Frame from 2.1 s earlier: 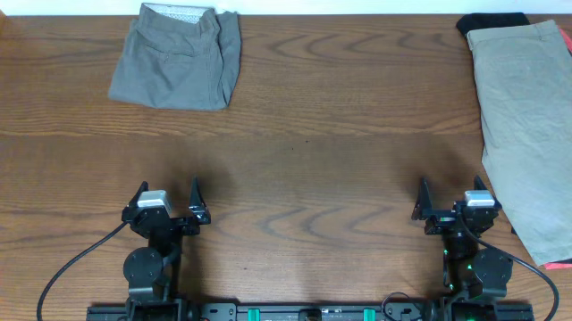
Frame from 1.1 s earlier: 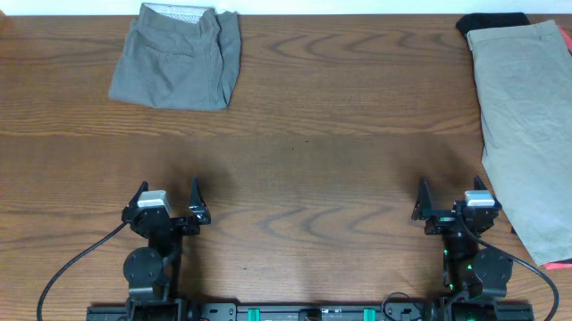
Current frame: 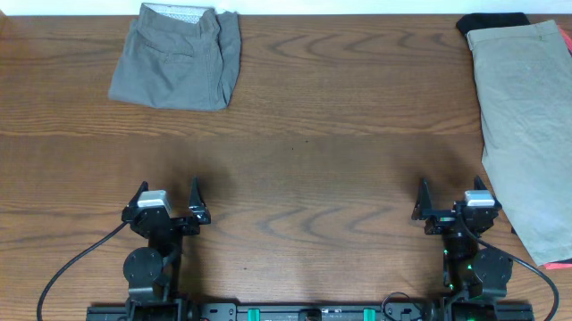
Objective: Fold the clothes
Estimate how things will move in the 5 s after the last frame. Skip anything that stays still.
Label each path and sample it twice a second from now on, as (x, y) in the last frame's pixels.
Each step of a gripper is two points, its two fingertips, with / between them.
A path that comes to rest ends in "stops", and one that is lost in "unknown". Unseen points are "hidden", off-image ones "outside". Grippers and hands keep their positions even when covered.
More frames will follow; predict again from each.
robot's right gripper: (423, 178)/(474, 177) (405, 181)/(441, 173) (413, 190)/(440, 167) (432, 124)/(476, 119) (434, 32)/(484, 34) (469, 42)/(520, 38) (477, 53)/(524, 44) (476, 69)/(508, 60) (476, 72)/(509, 64) (478, 75)/(496, 70) (491, 71)/(492, 71)

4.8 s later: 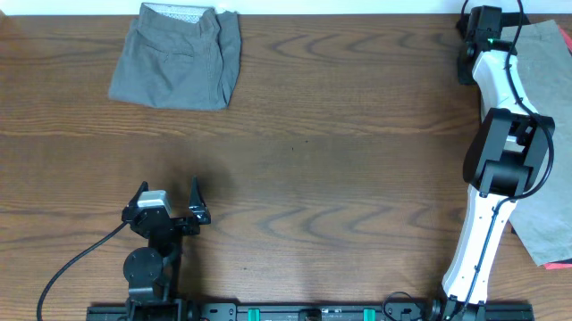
light khaki shorts: (531, 138) (531, 138) (535, 138) (539, 137) (515, 144) (428, 150) (362, 169) (340, 180) (332, 183) stops
robot's right gripper: (490, 71)/(491, 71) (491, 71)/(491, 71) (491, 72)/(491, 72) (516, 44)/(516, 44) (461, 47)/(461, 47) (327, 88)/(327, 88) (252, 158)/(252, 158) (242, 184)/(243, 184) (275, 173)/(294, 165) (381, 132)/(403, 133) (428, 125)/(469, 132)

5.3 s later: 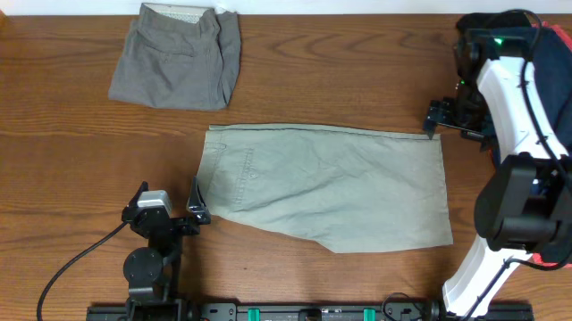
robot's left gripper: (150, 177)/(196, 177) (150, 177)/(196, 177) (150, 177)/(196, 177) (150, 177)/(196, 177) (150, 177)/(196, 177) (150, 177)/(196, 177) (150, 177)/(196, 177) (150, 177)/(196, 177) (156, 176)/(200, 177) (173, 176)/(213, 181) (171, 164)/(213, 167)
robot's right gripper: (433, 137)/(479, 148) (418, 153)/(457, 163) (410, 168)/(437, 173) (423, 164)/(423, 164) (420, 152)/(420, 152) (416, 153)/(455, 164) (434, 125)/(479, 139) (436, 120)/(481, 135) (470, 122)/(517, 140) (516, 134)/(563, 160) (516, 134)/(563, 160)

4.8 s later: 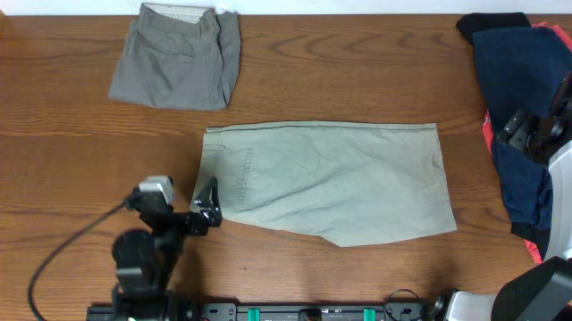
light khaki shorts: (329, 180) (329, 180) (329, 180) (329, 180) (329, 180) (330, 180) (333, 180) (338, 183) (307, 185) (269, 180) (244, 180)
robot's left gripper: (174, 172)/(214, 177) (162, 154)/(207, 154) (175, 156)/(214, 153) (190, 163)/(223, 160) (193, 164)/(225, 160) (199, 166)/(229, 161) (221, 172)/(234, 171) (228, 177)/(228, 177) (193, 170)/(194, 170) (163, 148)/(164, 148) (158, 137)/(159, 137)

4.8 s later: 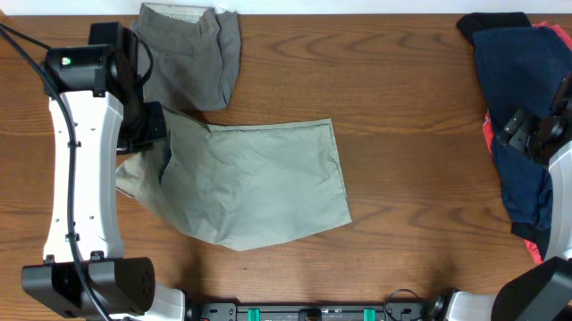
light khaki shorts: (240, 179) (251, 180) (273, 179) (278, 178) (281, 178) (283, 178) (286, 177) (306, 177) (311, 179) (316, 179) (317, 179)
robot's left gripper: (148, 139)/(149, 138) (190, 129)/(191, 129) (239, 124)/(240, 124) (272, 129)/(273, 129) (283, 133)/(284, 133) (279, 133)/(280, 133) (283, 132)/(284, 132) (313, 137)/(314, 138) (332, 153)/(333, 153) (346, 162)/(347, 162) (344, 170)/(354, 171)

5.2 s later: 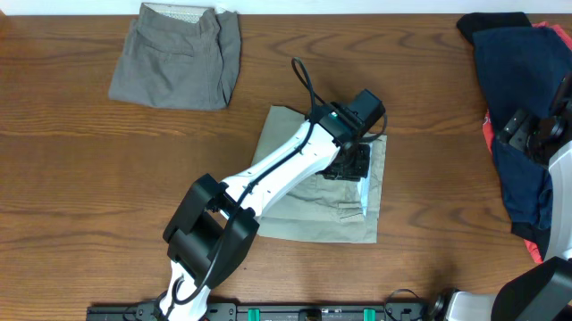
robot's left gripper: (349, 176)/(360, 177) (347, 173)/(351, 174) (335, 174)/(336, 174) (353, 198)/(354, 198) (363, 205)/(364, 205) (368, 170)/(369, 170) (372, 150)/(373, 151) (374, 161)/(375, 161) (372, 166)/(373, 166) (351, 197)/(352, 197) (364, 215)/(365, 216)

